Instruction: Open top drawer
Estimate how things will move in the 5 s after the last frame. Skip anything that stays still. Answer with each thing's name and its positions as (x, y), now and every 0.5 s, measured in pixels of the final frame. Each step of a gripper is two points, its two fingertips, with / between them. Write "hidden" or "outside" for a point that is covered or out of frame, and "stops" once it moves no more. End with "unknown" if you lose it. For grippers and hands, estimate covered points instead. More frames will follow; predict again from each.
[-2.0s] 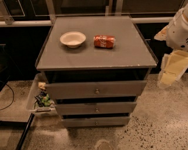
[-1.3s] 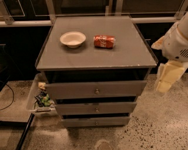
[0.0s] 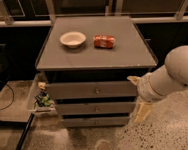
robot gripper with taped fingers: (127, 78)/(137, 122) (126, 77)/(136, 121) (123, 76)/(132, 120) (120, 72)/(129, 114) (120, 71)/(128, 111) (121, 72)/(129, 109) (121, 73)/(128, 107) (119, 72)/(126, 105) (118, 71)/(125, 103) (117, 72)/(124, 104) (117, 74)/(123, 105)

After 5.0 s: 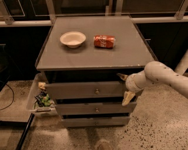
gray drawer with metal knob: (96, 74) (96, 74) (96, 75) (96, 77) (96, 78) (96, 78) (96, 79) (96, 81) (96, 83) stops
robot gripper with taped fingers: (117, 74)/(123, 105) (117, 75)/(121, 102) (116, 77)/(118, 96) (117, 81)/(118, 95) (117, 83)/(118, 95) (117, 83)/(118, 95) (117, 84)/(119, 96) (120, 86)/(122, 96) (121, 88)/(123, 100) (121, 82)/(128, 109) (122, 84)/(127, 110)

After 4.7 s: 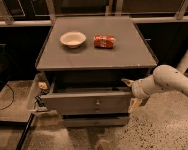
gray drawer with metal knob: (96, 83) (96, 85) (96, 87) (96, 87) (96, 87) (96, 88) (97, 89) (97, 90) stops
robot gripper with taped fingers: (121, 79)/(129, 112) (122, 86)/(126, 109) (123, 92)/(124, 105) (123, 92)/(124, 105) (123, 93)/(124, 106) (124, 94)/(125, 108) (125, 95)/(127, 109) (126, 96)/(128, 109) (126, 98)/(128, 111) stops

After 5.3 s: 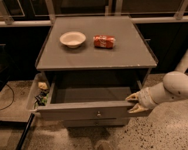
gray drawer with metal knob: (97, 93) (96, 94) (96, 96) (97, 95) (97, 96) (97, 98) (97, 99) (97, 99) (97, 101) stops
robot gripper with taped fingers: (125, 100)/(128, 112) (127, 101)/(129, 113) (129, 102)/(131, 114) (129, 102)/(131, 114) (129, 103)/(132, 116) (127, 96)/(138, 126) (128, 96)/(140, 127) (132, 105)/(138, 121) (135, 109)/(138, 120) stops

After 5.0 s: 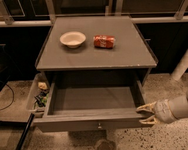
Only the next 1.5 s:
robot gripper with taped fingers: (136, 110)/(139, 121) (137, 107)/(143, 125) (136, 95)/(149, 127) (135, 83)/(154, 127)

